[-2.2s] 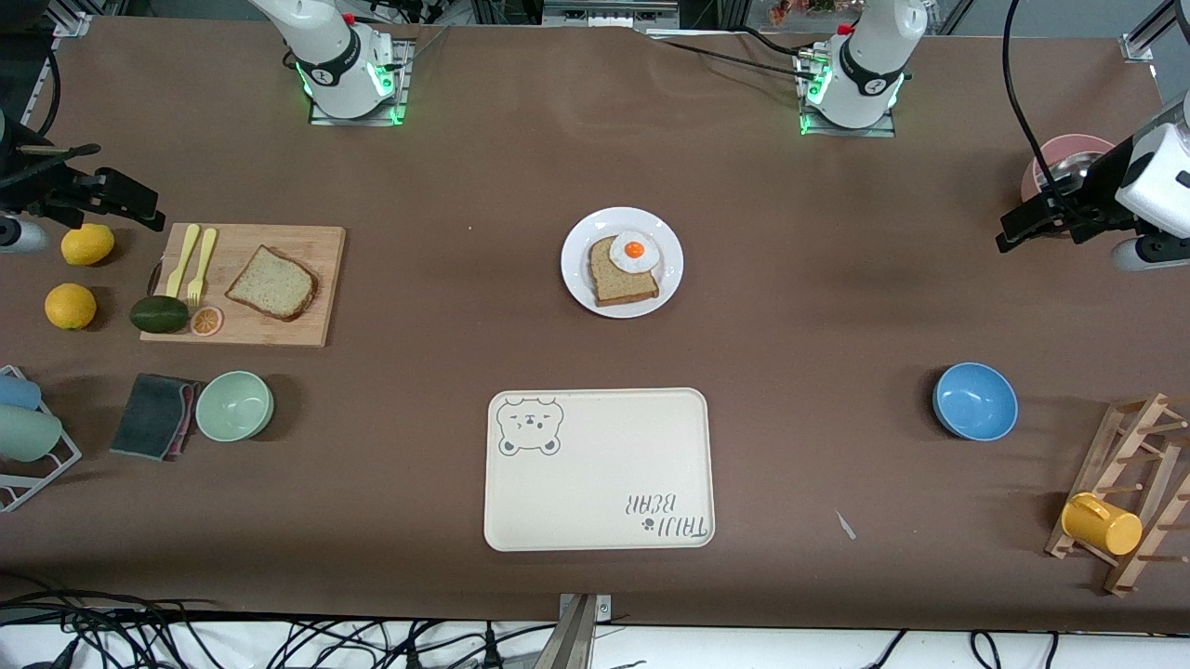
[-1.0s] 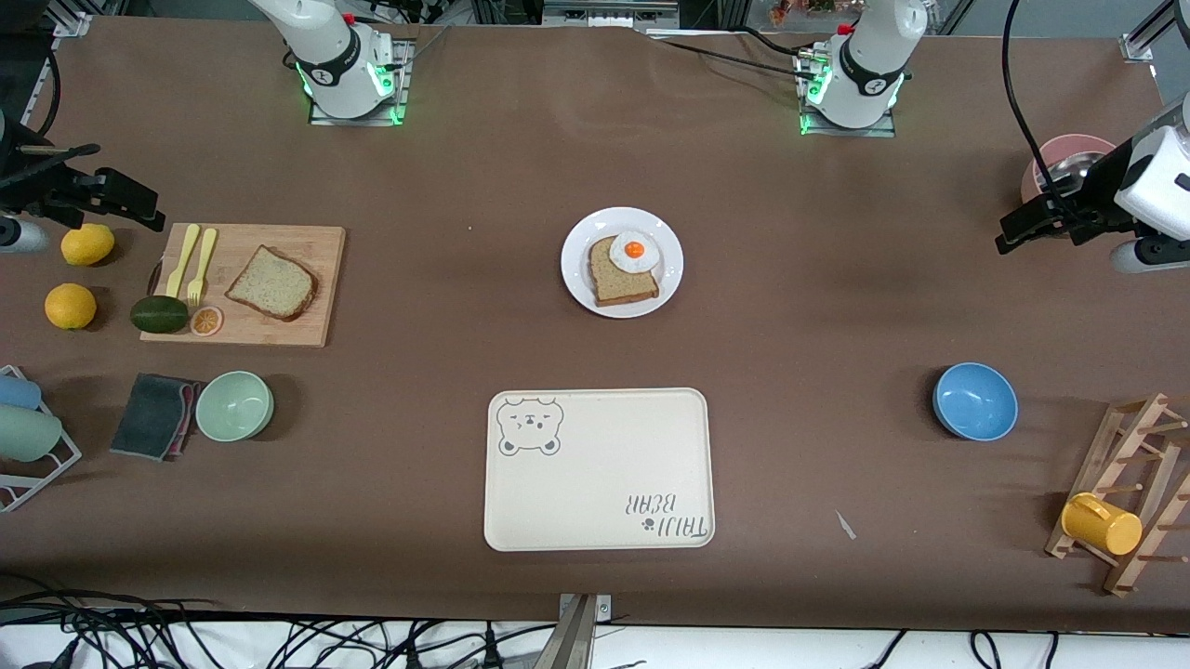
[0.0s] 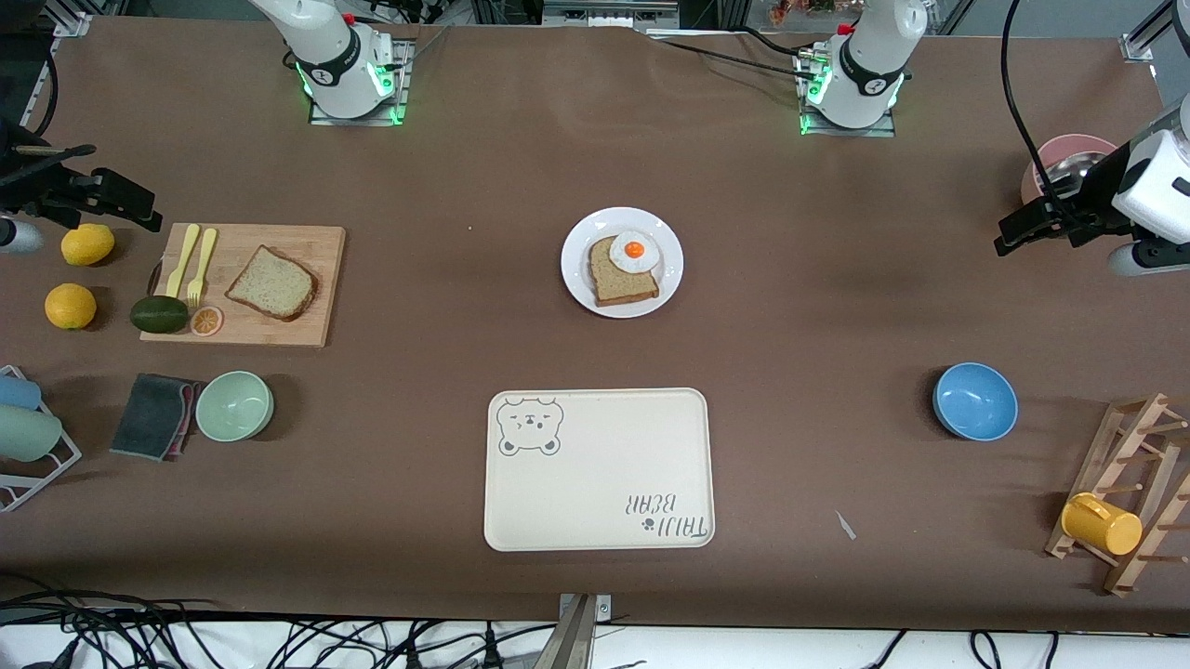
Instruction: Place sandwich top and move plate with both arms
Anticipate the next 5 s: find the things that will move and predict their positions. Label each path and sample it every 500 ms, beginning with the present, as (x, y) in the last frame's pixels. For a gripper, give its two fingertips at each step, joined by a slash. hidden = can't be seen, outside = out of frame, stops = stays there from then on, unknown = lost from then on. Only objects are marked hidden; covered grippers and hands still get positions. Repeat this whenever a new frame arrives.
robot's right gripper: (80, 222)/(155, 224) (76, 221)/(151, 225) (107, 243)/(176, 254) (172, 267)/(226, 289) (222, 290)/(268, 313) (264, 285)/(292, 302) (288, 295)/(311, 310) (290, 297)/(310, 310) (299, 301)/(303, 303) stops

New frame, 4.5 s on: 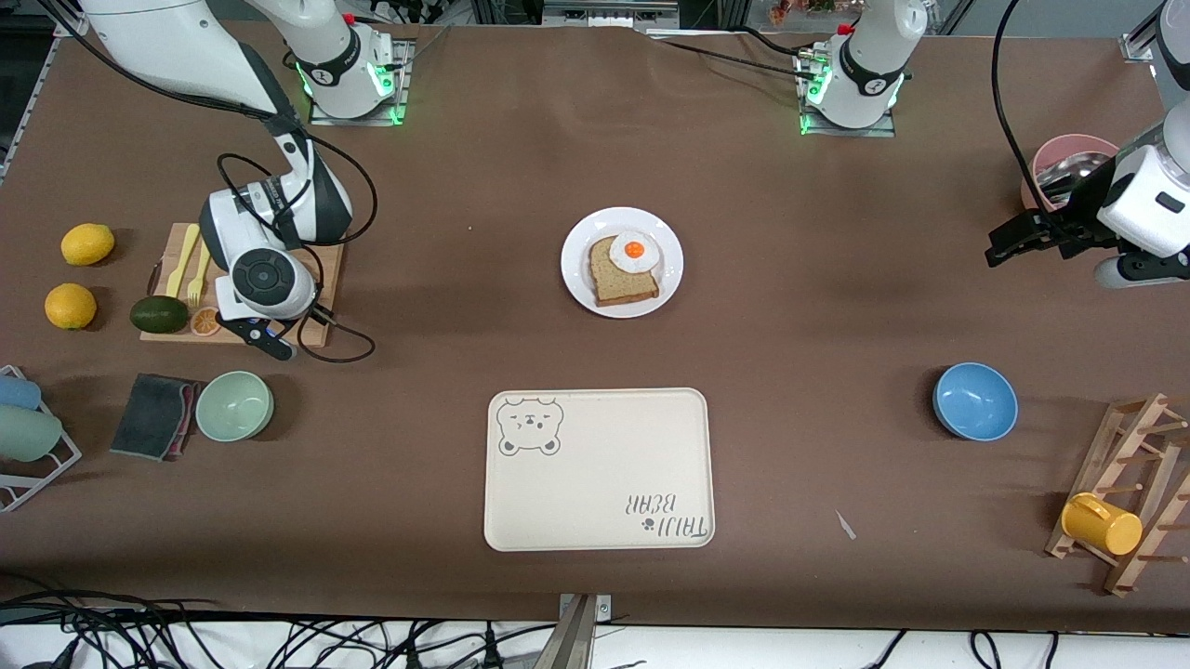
plain top bread slice: hidden hidden hidden hidden (564, 206) (617, 229) (616, 254) stops
robot's left gripper: (990, 259)/(1058, 253) (990, 259)/(1058, 253) (986, 259)/(1054, 253) (984, 259)/(1052, 253) (984, 259)/(1052, 253) (984, 259)/(1052, 253) (984, 259)/(1052, 253) (983, 259)/(1051, 253) (973, 264)/(1040, 258) (933, 270)/(996, 267) (883, 277)/(932, 275)
robot's right gripper: (299, 304)/(300, 304) (301, 301)/(302, 301) (381, 278)/(382, 279) (483, 243)/(484, 244) (579, 204)/(579, 205) (618, 243)/(618, 244) (605, 261)/(609, 273) (582, 259)/(600, 305) (491, 281)/(532, 321) (346, 316)/(407, 337) (227, 330)/(298, 335)

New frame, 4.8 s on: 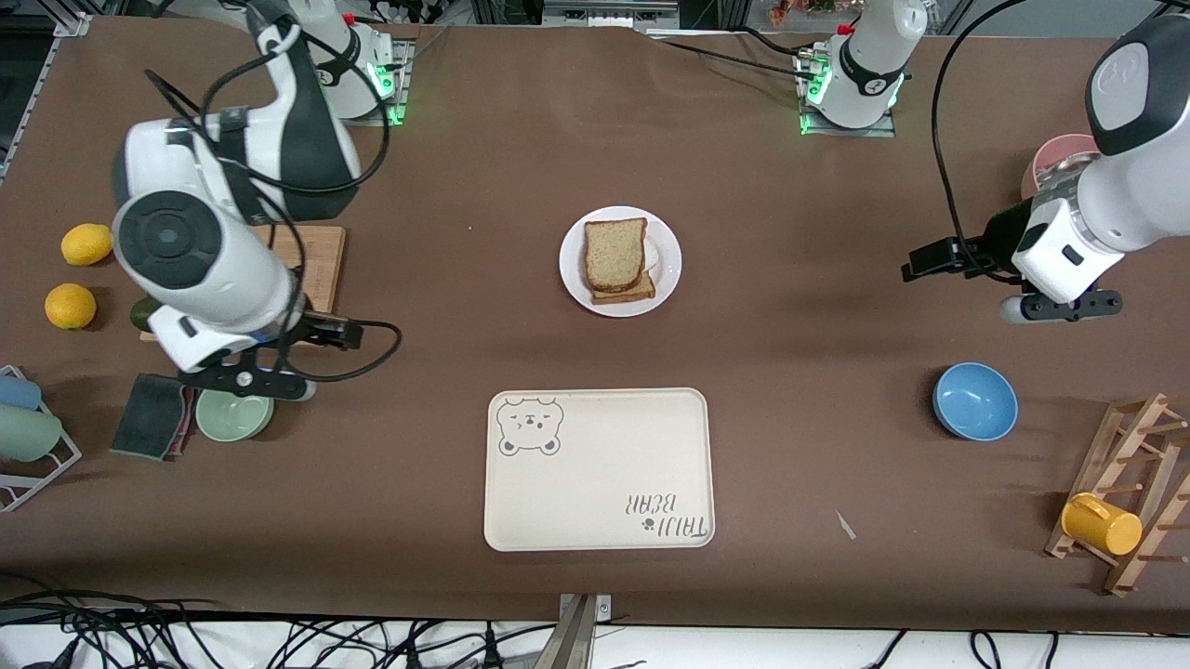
robot's left gripper: (906, 273)/(963, 271) (860, 288)/(905, 285) (831, 303)/(866, 308) (794, 317)/(819, 331) (759, 301)/(776, 316) (717, 282)/(736, 297) (701, 272)/(721, 287) (683, 267)/(701, 283) (680, 268)/(697, 282) (673, 264)/(688, 278) (668, 262)/(681, 276)
robot's right gripper: (275, 332)/(344, 343) (163, 320)/(236, 320) (133, 287)/(204, 286) (88, 270)/(156, 272) (41, 223)/(118, 228) (59, 221)/(135, 224) (63, 234)/(138, 237) (71, 238)/(144, 241) (73, 229)/(146, 231) stops

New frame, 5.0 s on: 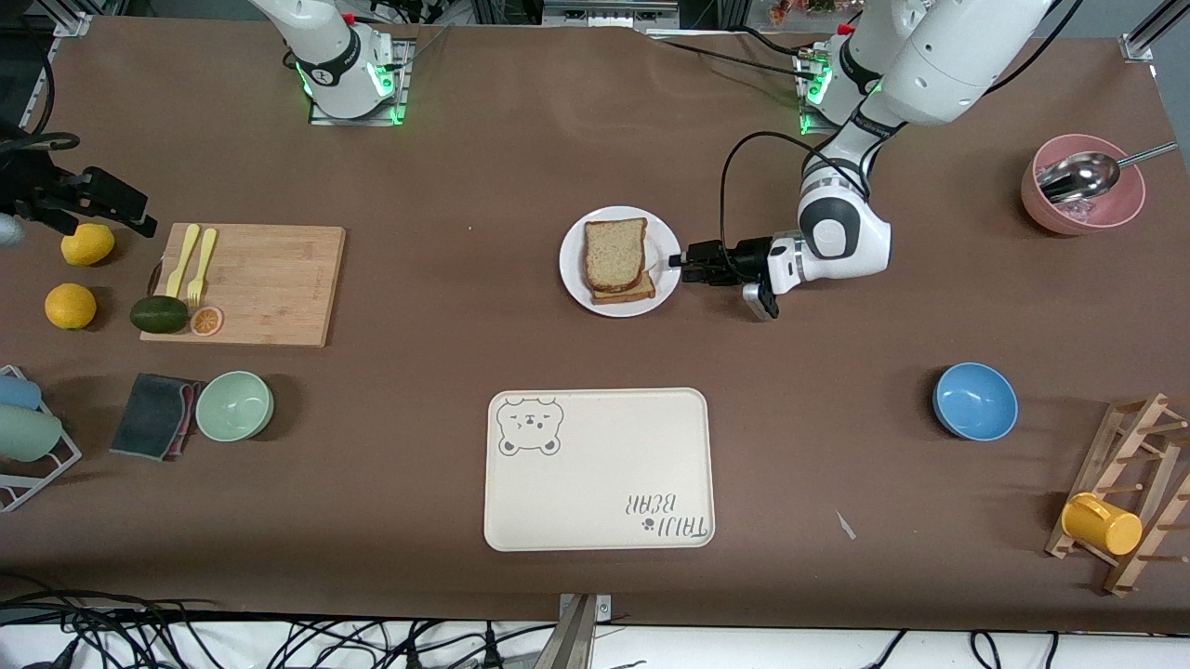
plain top bread slice: (615, 255) (615, 255) (615, 255) (615, 255) (615, 255) (614, 263) (605, 283) (593, 324) (596, 372) (607, 420) (614, 456)
white round plate: (621, 262) (621, 262) (621, 262) (621, 262) (621, 262) (620, 270) (611, 289) (601, 329) (604, 377) (615, 423) (624, 457)
bottom bread slice: (621, 271) (621, 271) (621, 271) (621, 271) (621, 271) (620, 279) (613, 301) (604, 343) (608, 392) (620, 441) (629, 476)
fried egg: (634, 251) (634, 251) (634, 251) (634, 251) (634, 251) (633, 259) (624, 278) (615, 315) (618, 361) (628, 407) (634, 441)
robot's left gripper: (668, 262)/(682, 276) (663, 259)/(674, 271) (664, 261)/(671, 269) (665, 263)/(668, 266) (666, 264)/(667, 265) (667, 270)/(668, 271) (660, 288)/(661, 289) (651, 324)/(652, 324) (657, 378)/(658, 378) (670, 428)/(671, 428) (673, 441)/(674, 441)

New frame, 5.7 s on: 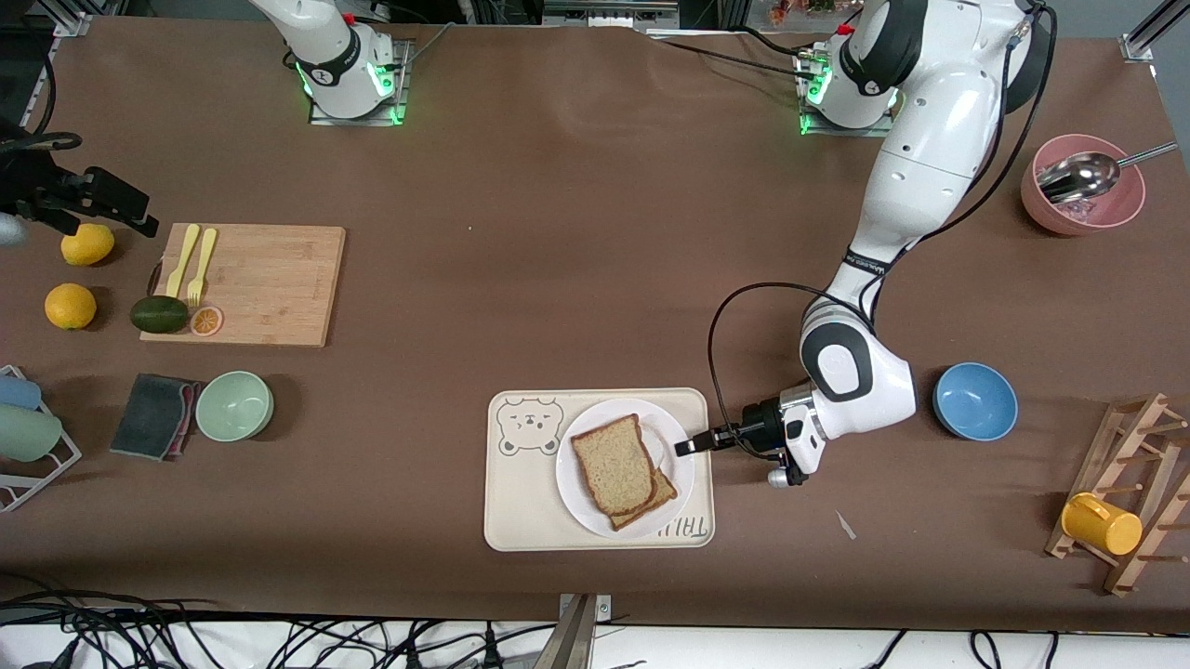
robot's left gripper: (674, 450)/(675, 450) (671, 451)/(677, 450) (677, 453)/(695, 453) (691, 453)/(719, 455) (715, 435)/(752, 444) (770, 401)/(816, 412) (835, 377)/(888, 385) (928, 345)/(993, 347) (979, 305)/(1049, 304) (1008, 280)/(1084, 279) (1006, 272)/(1081, 270)

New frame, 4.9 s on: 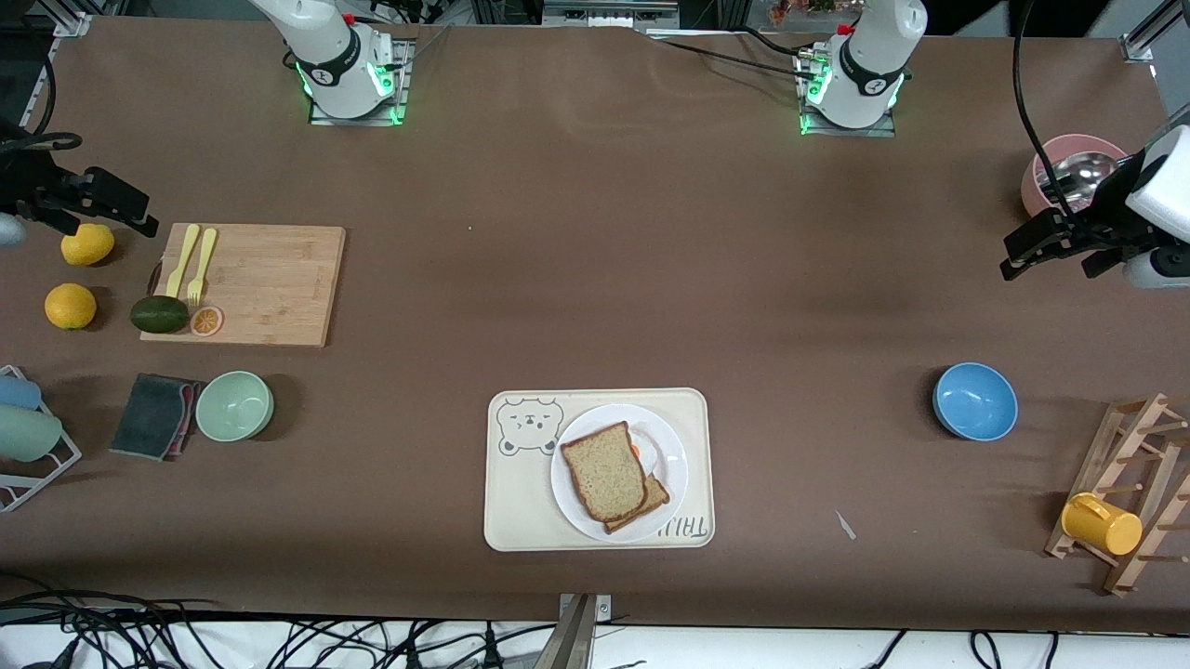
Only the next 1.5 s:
robot's left gripper: (1006, 273)/(1081, 271) (1004, 267)/(1079, 265) (1021, 254)/(1094, 249) unknown

